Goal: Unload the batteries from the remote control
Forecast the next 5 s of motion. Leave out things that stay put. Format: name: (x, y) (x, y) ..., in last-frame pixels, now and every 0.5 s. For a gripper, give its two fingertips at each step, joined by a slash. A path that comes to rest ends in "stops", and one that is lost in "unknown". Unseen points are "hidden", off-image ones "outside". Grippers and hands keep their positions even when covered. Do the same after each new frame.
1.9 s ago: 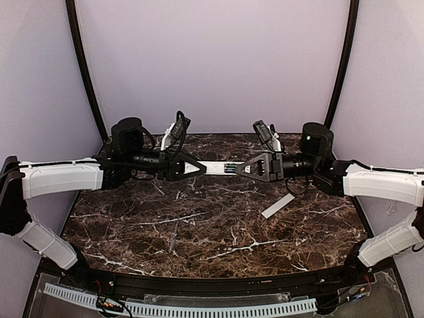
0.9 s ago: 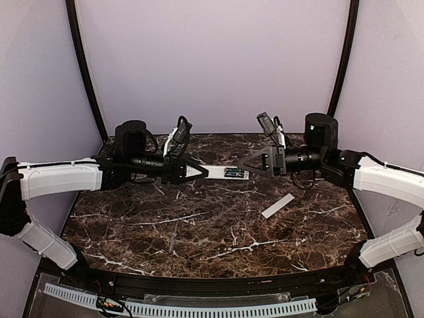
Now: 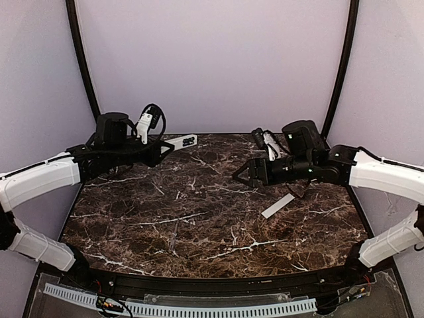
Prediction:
white remote control: (179, 144) (151, 129) (165, 141) (206, 187) (218, 212) (218, 216) (215, 217) (213, 212) (210, 212) stops
black and green battery: (189, 140) (158, 125) (173, 138) (218, 186) (230, 212) (230, 215) (227, 215) (224, 207) stops
robot's left gripper: (167, 144)/(172, 146) (141, 132)/(146, 133) (155, 142)/(160, 144) (197, 187)/(200, 187) (209, 213)/(213, 212) (209, 217)/(214, 215) (201, 219)/(210, 218) (198, 215)/(210, 216) (188, 211)/(203, 215) (172, 210)/(185, 216) (164, 231)/(176, 236)
robot's right gripper: (233, 177)/(250, 175) (189, 204)/(213, 199) (196, 219)/(222, 212) (248, 190)/(275, 188) (251, 194)/(277, 191) (250, 196)/(276, 192) (248, 199)/(274, 195) stops

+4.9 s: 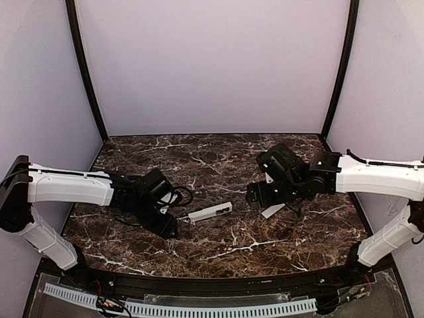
clear-handled screwdriver: (174, 236) (174, 236) (174, 236) (174, 236) (173, 236) (177, 219) (192, 201) (207, 181) (212, 168) (212, 166) (217, 171)
robot's left gripper: (164, 230)/(176, 235) (166, 236)/(176, 240) (172, 233)/(179, 236) (174, 232)/(178, 234) (175, 232)/(178, 233) (177, 217)/(180, 218) (192, 198)/(194, 198) (207, 175)/(209, 175) (211, 162)/(212, 162) (210, 158)/(211, 158) (199, 163)/(209, 161)
robot's right gripper: (247, 198)/(273, 193) (246, 199)/(271, 194) (246, 198)/(271, 194) (246, 199)/(271, 193) (248, 202)/(273, 196) (246, 197)/(271, 192) (239, 193)/(259, 190) (212, 191)/(229, 184) (206, 188)/(219, 183) (211, 184)/(213, 183) (218, 190)/(220, 188)

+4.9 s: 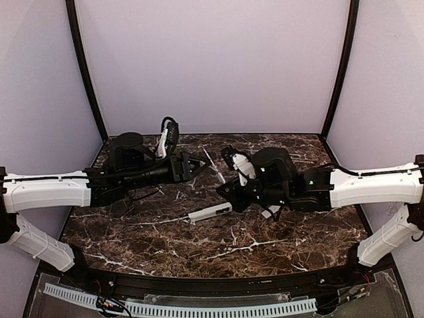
clear-handled screwdriver: (216, 170) (221, 177) (219, 185) (218, 189) (216, 191) (215, 191) (216, 190) (217, 182) (217, 164) (218, 158) (218, 158)
robot's left gripper: (199, 163)/(209, 161) (181, 164)/(188, 160) (191, 177)/(195, 172) (198, 182)/(200, 178) (200, 183)/(202, 180) (201, 182)/(201, 182) (198, 180)/(199, 180) (194, 172)/(194, 172) (195, 154)/(195, 154) stops
robot's right gripper: (218, 190)/(220, 188) (228, 197)/(230, 195) (226, 204)/(228, 200) (227, 205)/(229, 202) (226, 205)/(228, 202) (226, 205)/(228, 202) (219, 211)/(240, 185) (236, 175)/(249, 174) (225, 164)/(227, 168) (221, 156)/(221, 159) (217, 155)/(217, 157)

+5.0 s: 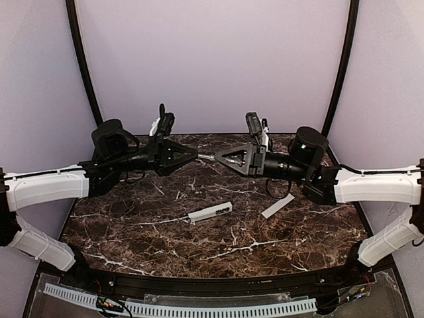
clear-handled screwdriver: (218, 158) (216, 160) (217, 160) (217, 161) (223, 163) (239, 166) (262, 172) stops
robot's left gripper: (197, 155)/(197, 154) (199, 156)/(198, 156) (199, 157)/(199, 156) (199, 157)/(199, 157) (197, 168)/(198, 160) (181, 178)/(192, 184) (184, 202)/(196, 217) (191, 209)/(200, 223) (195, 210)/(203, 223) (197, 211)/(202, 221) (200, 216)/(202, 220)
robot's right gripper: (216, 155)/(217, 157) (212, 155)/(213, 157) (212, 158)/(213, 159) (212, 159)/(213, 159) (218, 161)/(219, 162) (236, 165)/(237, 165) (260, 169)/(262, 169) (263, 173)/(265, 173) (260, 175)/(262, 175) (260, 175)/(262, 174) (262, 172)/(264, 172)

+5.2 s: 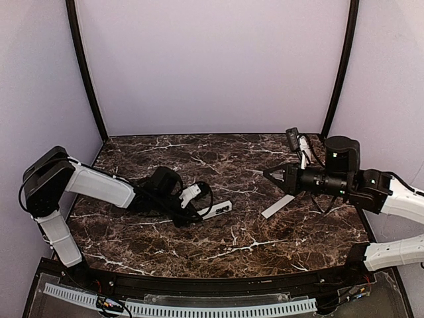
white remote control: (210, 211) (210, 191) (210, 176) (211, 178) (210, 177) (211, 177) (211, 177) (211, 177) (210, 178) (209, 180) (208, 184)
clear-handled screwdriver: (265, 174) (269, 169) (273, 162) (269, 163) (261, 161) (253, 162) (250, 165) (250, 166) (247, 167) (245, 169) (245, 173)
black and green battery: (222, 209) (222, 186) (224, 170) (225, 172) (224, 170) (225, 171) (225, 171) (225, 170) (224, 171) (223, 173) (223, 177)
robot's left gripper: (199, 215)/(201, 219) (195, 194)/(198, 198) (198, 181)/(201, 183) (195, 181)/(197, 184) (196, 182)/(198, 184) (197, 184)/(199, 186) (198, 184)/(199, 185) (198, 184)/(199, 185) (198, 184)/(199, 185) (196, 186)/(198, 188) (195, 190)/(196, 192)
robot's right gripper: (265, 172)/(267, 172) (266, 167)/(268, 166) (272, 161)/(274, 160) (266, 157)/(268, 156) (258, 158)/(261, 157) (251, 161)/(254, 159) (248, 165)/(250, 164) (249, 166)/(252, 164) (246, 165)/(249, 164) (243, 169)/(246, 167) (243, 175)/(245, 172)

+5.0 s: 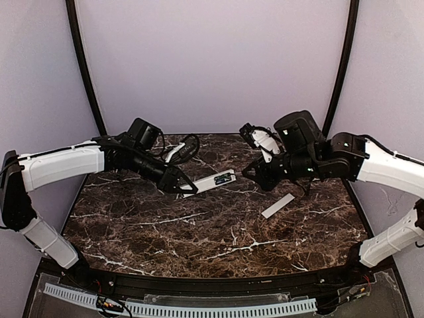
white remote control: (208, 184) (207, 192) (206, 196) (207, 195) stops
clear-handled screwdriver: (245, 173) (244, 184) (240, 190) (235, 192) (235, 193) (238, 191) (241, 190) (244, 192) (244, 200) (245, 198) (243, 193)
black and green battery: (223, 177) (221, 188) (220, 192) (222, 192) (222, 192) (223, 192) (223, 193) (225, 218) (231, 269) stops
robot's left gripper: (195, 189)/(196, 191) (193, 197)/(195, 199) (193, 200)/(195, 203) stops
robot's right gripper: (243, 174)/(245, 172) (242, 184)/(244, 182) (237, 190)/(239, 188) (232, 191)/(234, 189) (232, 193)/(234, 191) (238, 190)/(240, 188) (240, 188)/(243, 186) (242, 197)/(244, 195) (242, 202)/(244, 200) (244, 200)/(246, 198) (243, 193)/(245, 190)

